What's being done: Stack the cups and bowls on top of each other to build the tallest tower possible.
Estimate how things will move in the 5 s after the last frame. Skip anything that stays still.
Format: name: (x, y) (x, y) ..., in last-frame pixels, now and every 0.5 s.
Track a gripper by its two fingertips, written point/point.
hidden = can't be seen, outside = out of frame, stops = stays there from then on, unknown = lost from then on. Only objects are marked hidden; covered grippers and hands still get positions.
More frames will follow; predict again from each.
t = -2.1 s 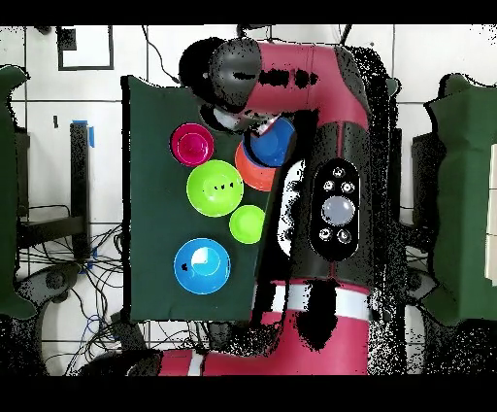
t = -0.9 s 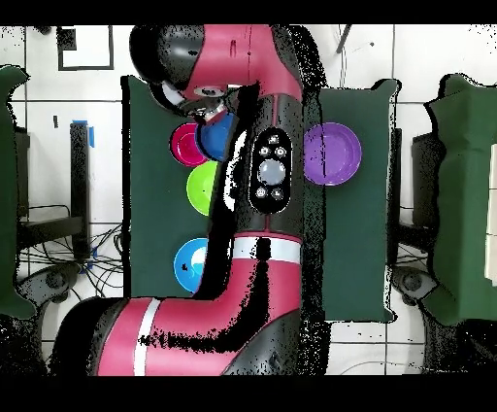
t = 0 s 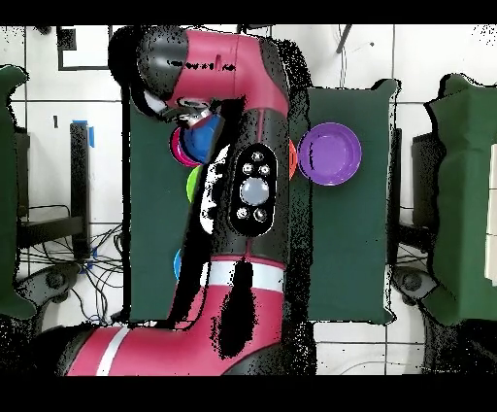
dark blue cup: (204, 138) (204, 138) (214, 138) (218, 139) (210, 140) (205, 144) hidden hidden hidden hidden hidden
gripper: (196, 115)/(196, 115) (193, 114)/(193, 114) (208, 115)/(208, 115) (213, 115)/(213, 115) (203, 111)/(203, 111) (197, 108)/(197, 108) (203, 111)/(203, 111) (211, 114)/(211, 114) (209, 116)/(209, 116) (202, 116)/(202, 116) (194, 122)/(194, 122)

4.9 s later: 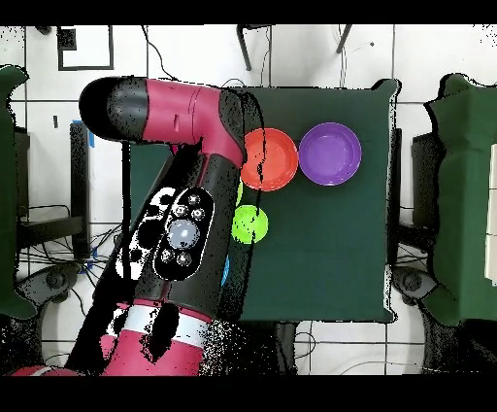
gripper: (194, 120)/(194, 120) (202, 127)/(202, 127) (208, 134)/(208, 134) (206, 133)/(206, 133) (203, 133)/(203, 133) (199, 132)/(199, 132) (197, 131)/(197, 131) (193, 130)/(193, 130) (190, 130)/(190, 130) (187, 131)/(187, 131) (183, 132)/(183, 132)

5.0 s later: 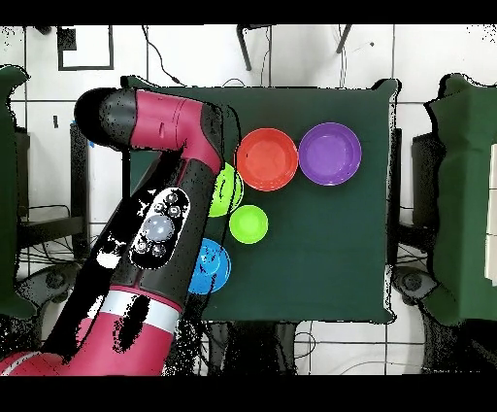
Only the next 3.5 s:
dark blue cup: hidden hidden hidden hidden hidden (213, 182) (205, 199) (205, 199)
gripper: (183, 132)/(183, 132) (184, 132)/(184, 132) (184, 132)/(185, 133) (179, 123)/(187, 138) (176, 118)/(184, 134) (178, 111)/(187, 127) stops

